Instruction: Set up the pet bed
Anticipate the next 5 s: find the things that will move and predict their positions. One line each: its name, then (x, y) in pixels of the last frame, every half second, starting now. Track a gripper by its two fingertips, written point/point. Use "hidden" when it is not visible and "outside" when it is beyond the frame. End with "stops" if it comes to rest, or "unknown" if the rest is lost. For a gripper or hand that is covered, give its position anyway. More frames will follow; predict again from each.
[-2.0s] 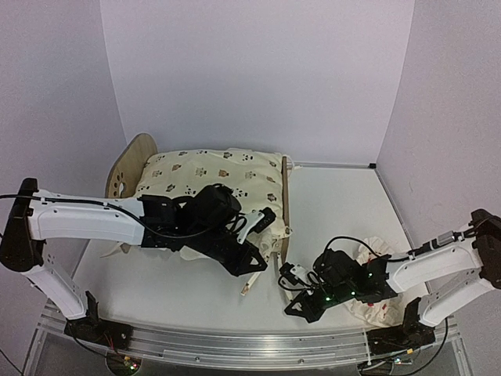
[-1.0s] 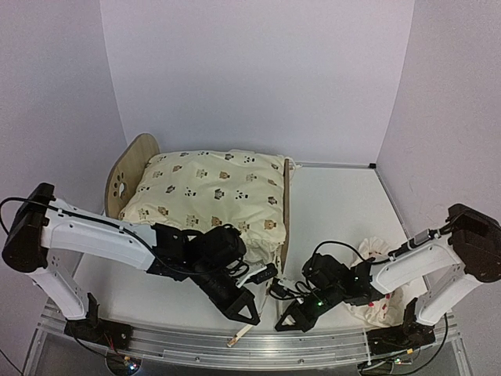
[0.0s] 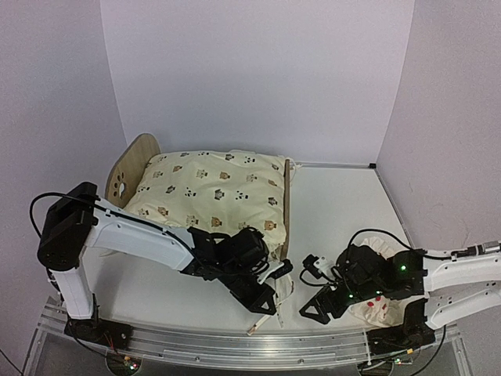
robot's left gripper: (274, 313)/(274, 313) (276, 305)/(277, 305) (266, 304)/(267, 304) (269, 303)/(269, 304) (307, 292)/(308, 293) (300, 296)/(307, 301) (285, 292)/(298, 301) (275, 299)/(292, 312) (256, 306)/(272, 318) (256, 307)/(274, 323) (242, 278)/(259, 294)
robot's right gripper: (301, 313)/(317, 297) (308, 303)/(324, 290) (299, 305)/(311, 295) (297, 302)/(310, 292) (316, 283)/(328, 273) (322, 285)/(336, 275) (317, 291)/(331, 281) (312, 292)/(325, 282) (299, 270)/(316, 260) (288, 285)/(302, 274) (275, 286)/(285, 277)

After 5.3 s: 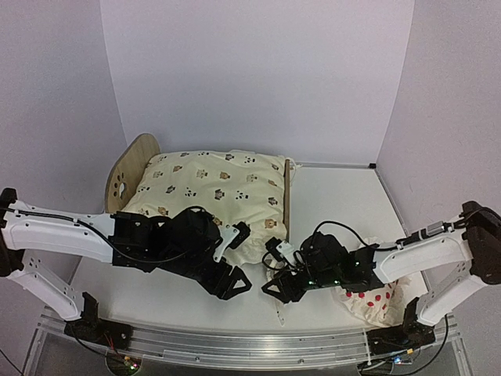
robot's left gripper: (230, 273)/(249, 287) (228, 277)/(246, 290) (242, 289)/(259, 302) (269, 301)/(287, 315) (277, 311)/(283, 316) (253, 305)/(253, 305) (248, 281)/(248, 281) (251, 281)/(251, 281) (262, 303)/(262, 303) (277, 310)/(277, 310) (282, 316)/(282, 316)
robot's right gripper: (263, 289)/(274, 278) (260, 273)/(268, 267) (284, 266)/(284, 266) (303, 271)/(303, 271) (305, 271)/(305, 271) (295, 278)/(295, 278) (254, 268)/(254, 268) (265, 275)/(265, 275) (277, 281)/(277, 281) (281, 285)/(285, 285) (281, 284)/(291, 281)

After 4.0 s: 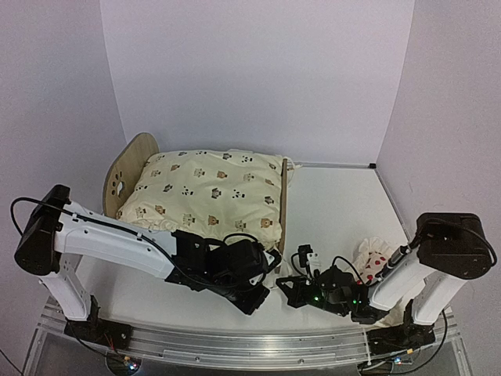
robot's left gripper: (261, 302)/(261, 302) (277, 310)/(277, 310) (281, 316)/(281, 316) (276, 315)/(289, 325) (258, 301)/(272, 311) (236, 302)/(248, 311) (239, 305)/(248, 312) (246, 308)/(246, 308) (249, 299)/(249, 299) (268, 279)/(268, 279) (275, 276)/(275, 276)
robot's right gripper: (277, 281)/(277, 281) (281, 285)/(285, 285) (281, 284)/(290, 281) (289, 286)/(302, 280) (282, 284)/(297, 277) (280, 284)/(294, 276) (279, 285)/(294, 278) (280, 279)/(289, 275) (285, 277)/(285, 277) (284, 277)/(284, 277) (282, 278)/(288, 275)

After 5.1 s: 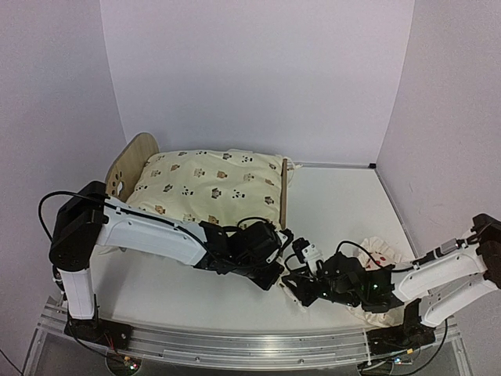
robot's left gripper: (276, 275)/(276, 275) (279, 274)/(279, 274) (275, 278)/(275, 278) (273, 278)/(273, 278) (274, 278)/(274, 278) (276, 276)/(276, 276) (276, 276)/(276, 276) (276, 276)/(276, 276) (266, 276)/(284, 291) (258, 284)/(279, 297) (267, 285)/(279, 291)
robot's right gripper: (283, 278)/(290, 274) (307, 264)/(321, 257) (292, 273)/(303, 264) (282, 280)/(292, 269) (287, 278)/(297, 269) (284, 275)/(292, 267) (279, 277)/(285, 271) (280, 271)/(280, 271) (287, 265)/(287, 265) (273, 266)/(273, 266) (269, 260)/(269, 260)

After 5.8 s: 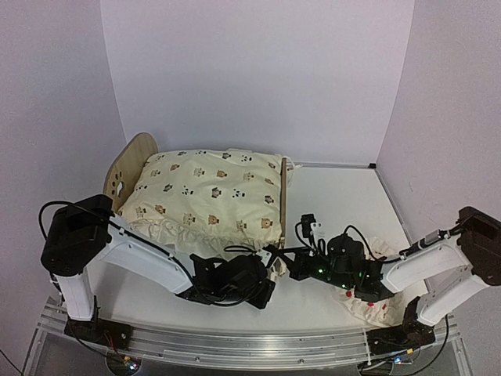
wooden pet bed frame: (196, 205) (196, 205) (196, 205) (196, 205) (196, 205) (196, 203) (199, 200) (211, 202) (224, 207) (239, 215) (239, 215)
cream animal-print mattress with ties: (208, 202) (208, 202) (208, 202) (208, 202) (208, 202) (207, 201) (206, 197) (211, 197) (220, 200) (234, 209) (234, 209)
robot's left gripper: (272, 288)/(272, 288) (250, 292)/(250, 292) (256, 290)/(256, 290) (221, 285)/(236, 290) (189, 259)/(200, 261) (179, 251)/(188, 252) (163, 239)/(171, 240) (147, 225)/(156, 226) (157, 207)/(165, 208) (165, 205)/(173, 205) (135, 189)/(153, 187)
robot's right gripper: (278, 252)/(278, 252) (291, 213)/(291, 213) (293, 174)/(293, 174) (292, 145)/(309, 149) (297, 144)/(300, 149) (277, 149)/(279, 153) (287, 164)/(288, 166) (288, 196)/(290, 198) (239, 269)/(241, 269) (280, 254)/(290, 251) (312, 201)/(335, 200)

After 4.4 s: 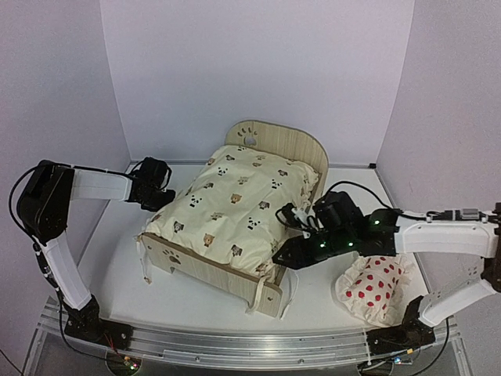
wooden pet bed frame: (239, 215) (239, 215) (239, 215) (239, 215) (253, 215) (269, 211) (280, 203) (276, 204) (253, 196) (220, 192) (220, 192)
cream animal-print mattress with ties: (234, 209) (234, 209) (234, 209) (234, 209) (246, 211) (260, 203) (271, 188) (269, 188) (248, 181) (214, 175) (214, 175)
robot's left gripper: (165, 205)/(172, 205) (139, 191)/(156, 190) (149, 216)/(168, 216) (152, 233)/(167, 235) (165, 255)/(179, 255) (170, 218)/(184, 217) (176, 199)/(188, 198) (171, 192)/(190, 193) (150, 183)/(180, 182) (150, 193)/(174, 193) (168, 197)/(188, 198)
robot's right gripper: (273, 260)/(282, 258) (309, 213)/(330, 211) (311, 162)/(333, 161) (301, 159)/(317, 155) (314, 167)/(320, 165) (353, 190)/(361, 190) (353, 211)/(360, 212) (342, 208)/(370, 209) (295, 186)/(324, 176) (270, 181)/(301, 171) (263, 198)/(289, 196)

